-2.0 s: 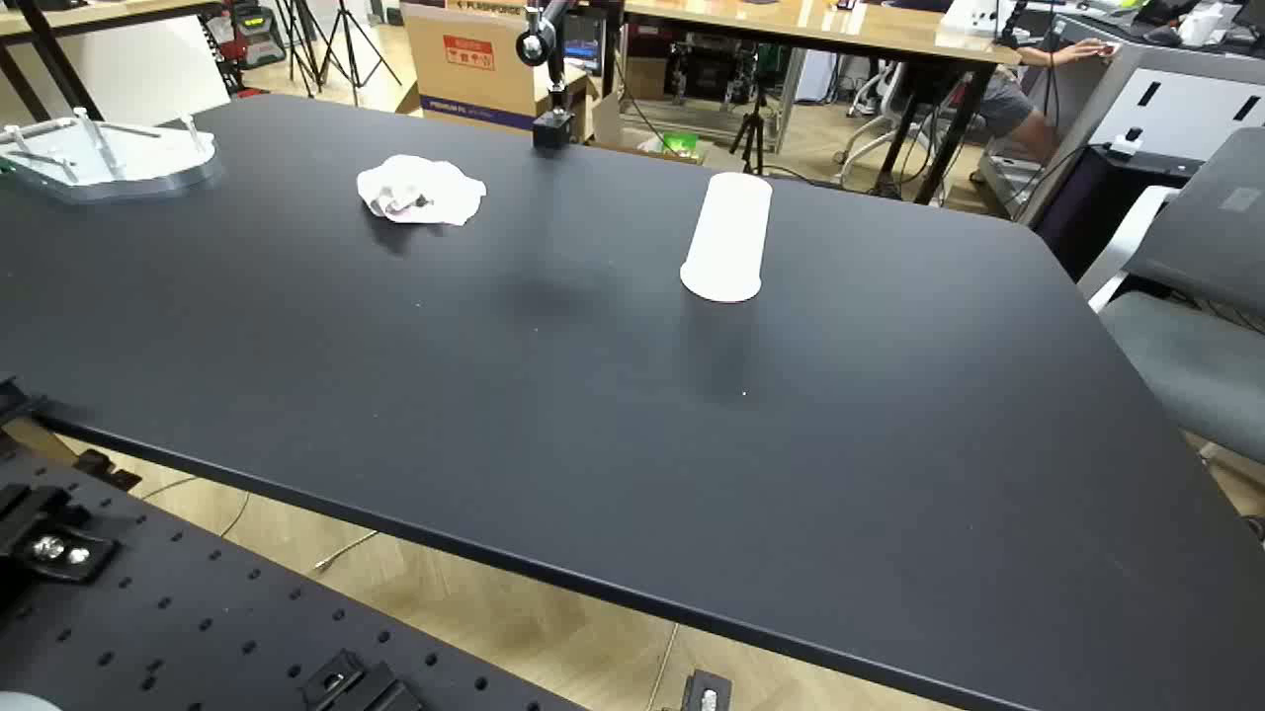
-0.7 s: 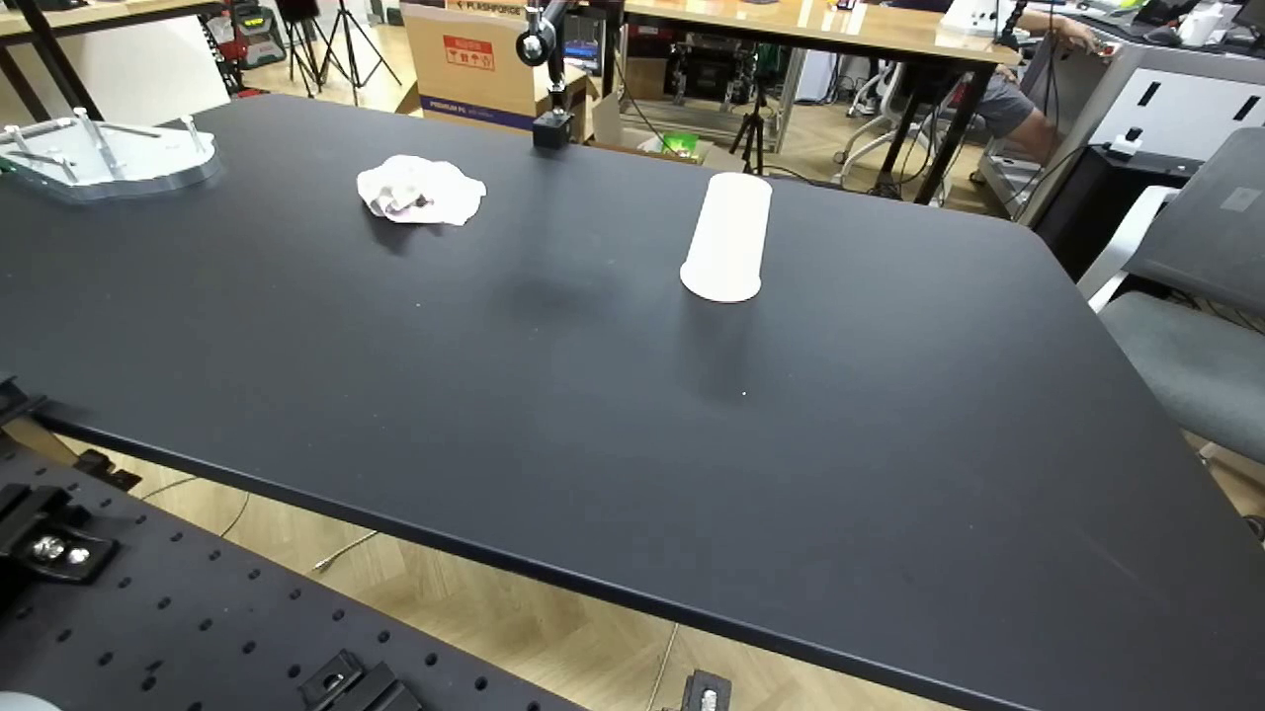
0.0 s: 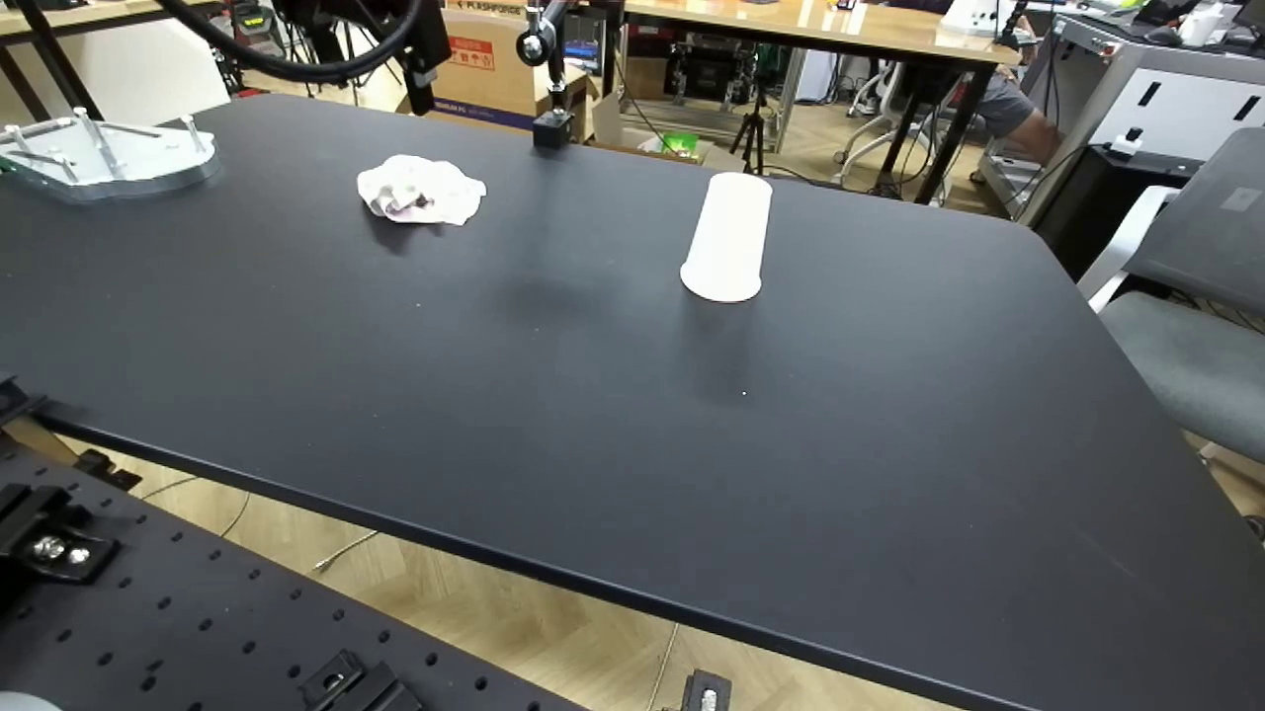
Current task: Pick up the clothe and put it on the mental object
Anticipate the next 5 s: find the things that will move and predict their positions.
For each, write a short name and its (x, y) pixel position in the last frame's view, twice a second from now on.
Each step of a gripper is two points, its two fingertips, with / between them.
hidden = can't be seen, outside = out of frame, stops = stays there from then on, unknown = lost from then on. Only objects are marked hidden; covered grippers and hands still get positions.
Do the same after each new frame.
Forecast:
white patterned cloth: (421, 190) (421, 190) (421, 190) (421, 190) (421, 190) (421, 190) (413, 186) (399, 143) (427, 38) (508, 8) (529, 15)
gripper: (420, 110)/(342, 82) (423, 134)/(347, 113) (449, 148)/(381, 139) (433, 167)/(368, 157) (431, 187)/(376, 175) (412, 192)/(390, 186) (386, 158)/(386, 158) (369, 25)/(368, 24) outside outside outside

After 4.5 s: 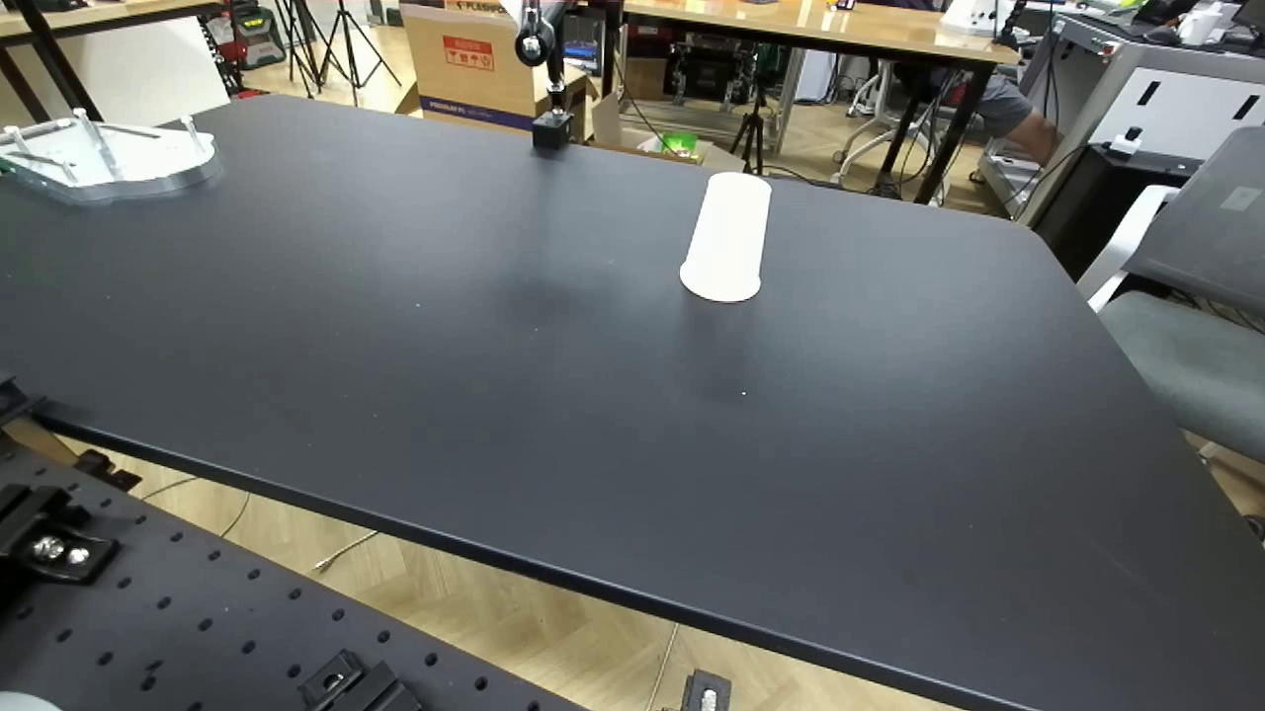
white patterned cloth: (514, 6) (530, 16) (545, 26) (539, 27) (528, 26) (526, 24) (529, 44) (520, 52) (521, 46) (524, 52) (532, 65)
gripper: outside outside outside outside outside outside outside outside outside (609, 11)/(606, 2) (607, 20)/outside

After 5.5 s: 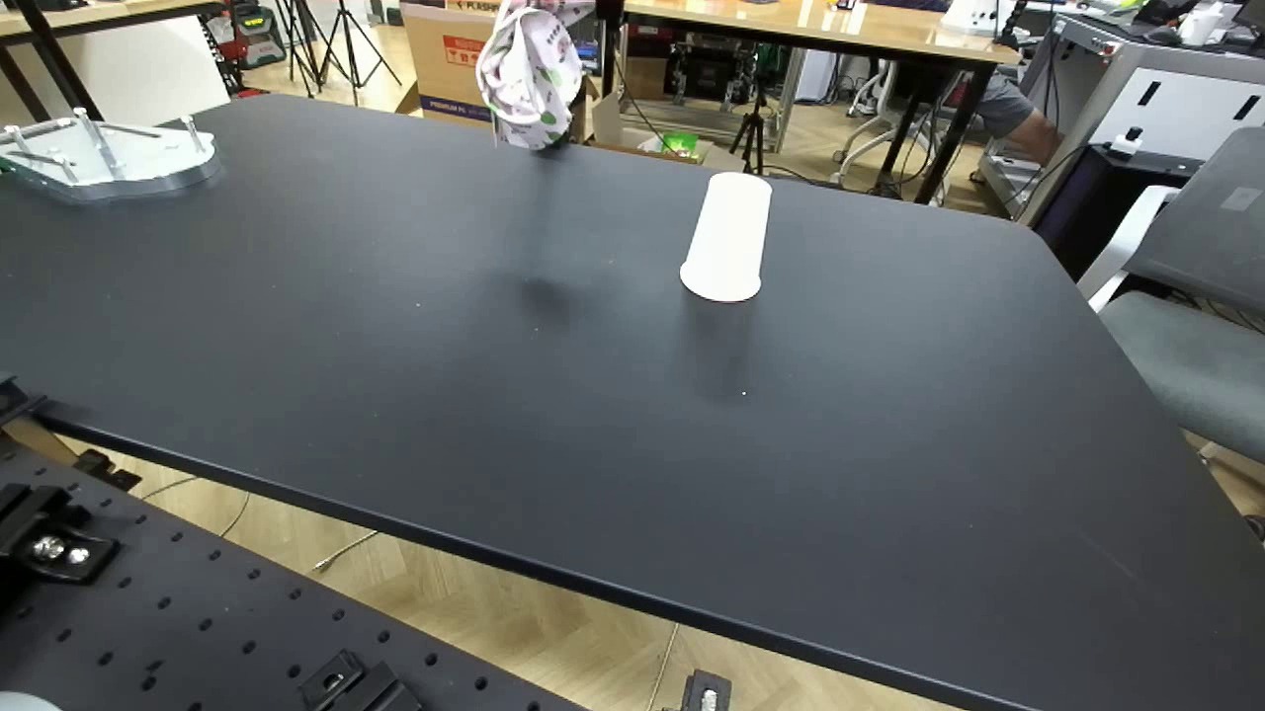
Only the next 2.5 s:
gripper: (607, 19)/outside (590, 9)/outside (611, 13)/(611, 11) (645, 45)/(645, 41) (638, 50)/(637, 15) (638, 7)/outside

